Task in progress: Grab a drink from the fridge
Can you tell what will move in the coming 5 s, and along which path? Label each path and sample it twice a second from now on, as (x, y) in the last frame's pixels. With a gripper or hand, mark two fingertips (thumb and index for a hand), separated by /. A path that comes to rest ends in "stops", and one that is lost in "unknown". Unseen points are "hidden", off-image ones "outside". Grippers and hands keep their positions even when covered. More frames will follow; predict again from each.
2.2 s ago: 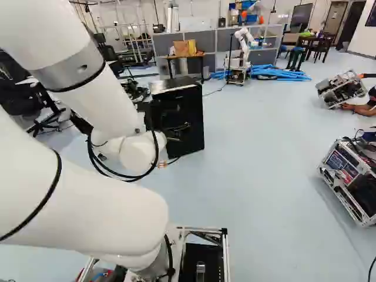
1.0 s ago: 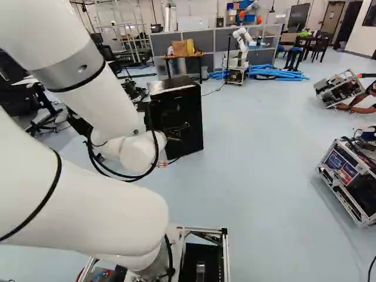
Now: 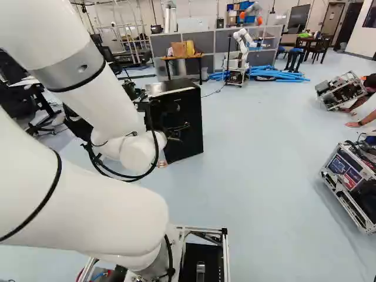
black mini fridge door: (180, 125) (181, 126) (187, 128) (195, 131) (202, 133) (208, 137) (210, 140) (210, 142) (211, 145) (213, 147) (214, 149)

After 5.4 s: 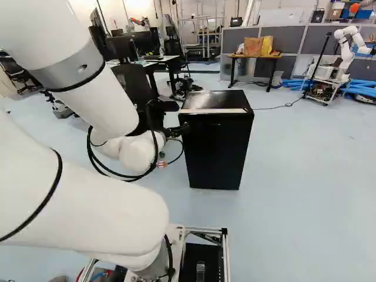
black gripper with orange fingertips: (166, 116)/(189, 124) (163, 117)/(187, 124) (161, 117)/(186, 125) (158, 118)/(183, 125) (155, 119)/(181, 126) (154, 120)/(178, 127) (154, 120)/(176, 127) (158, 121)/(177, 128) (164, 121)/(180, 130) (168, 122)/(183, 131) (171, 119)/(185, 129)

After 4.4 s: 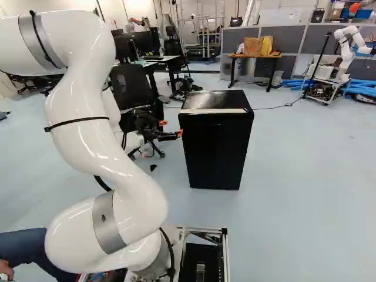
black mini fridge door: (216, 150) (216, 150) (216, 150) (216, 150) (216, 150) (216, 151) (216, 153) (217, 157) (219, 161) (223, 165) (228, 169)
black gripper with orange fingertips: (167, 122)/(183, 131) (170, 120)/(184, 130) (174, 118)/(187, 129) (177, 116)/(189, 128) (179, 116)/(192, 128) (181, 117)/(194, 129) (183, 121)/(195, 134) (184, 128)/(196, 143) (188, 136)/(200, 152) (196, 143)/(207, 160) (209, 150)/(215, 170)
human hand on the left: (8, 273)/(12, 278) (8, 271)/(11, 278) (9, 253)/(13, 260) (10, 228)/(15, 235) (12, 217)/(16, 224) stops

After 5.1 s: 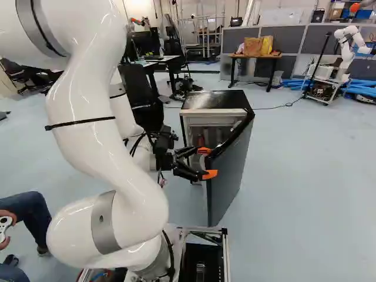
black mini fridge door: (229, 170) (236, 172) (242, 175) (251, 177) (260, 177) (264, 176) (261, 177) stops
black gripper with orange fingertips: (212, 151)/(217, 172) (228, 156)/(227, 181) (245, 161)/(237, 190) (261, 166)/(247, 196) (277, 169)/(258, 197) (283, 169)/(263, 197) (275, 164)/(265, 193) (262, 155)/(264, 182) (245, 145)/(258, 169) (225, 140)/(243, 158) (211, 135)/(233, 146)
human hand on the left: (11, 217)/(13, 224) (11, 217)/(13, 224) (11, 217)/(13, 224) (11, 217)/(13, 224) (11, 217)/(14, 224) (11, 217)/(14, 224) (11, 217)/(14, 224) (11, 217)/(14, 224) (11, 218)/(14, 225) (10, 227)/(12, 235) (6, 247)/(6, 257)

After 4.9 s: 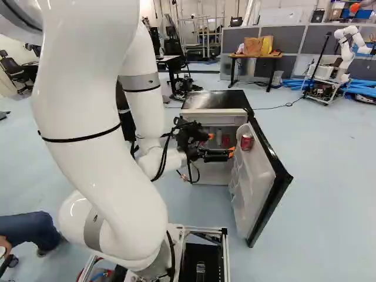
black gripper with orange fingertips: (213, 136)/(235, 148) (201, 134)/(224, 140) (193, 134)/(216, 138) (188, 134)/(211, 139) (187, 137)/(209, 141) (190, 141)/(211, 144) (195, 145)/(215, 147) (198, 144)/(219, 147) (202, 144)/(221, 146) (205, 143)/(224, 145) (206, 142)/(225, 144)

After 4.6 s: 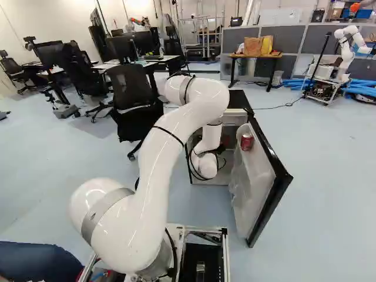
black gripper with orange fingertips: (206, 143)/(225, 145) (206, 142)/(225, 144) (206, 141)/(224, 143) (206, 141)/(223, 142) (206, 140)/(222, 141) (206, 139)/(221, 140) stops

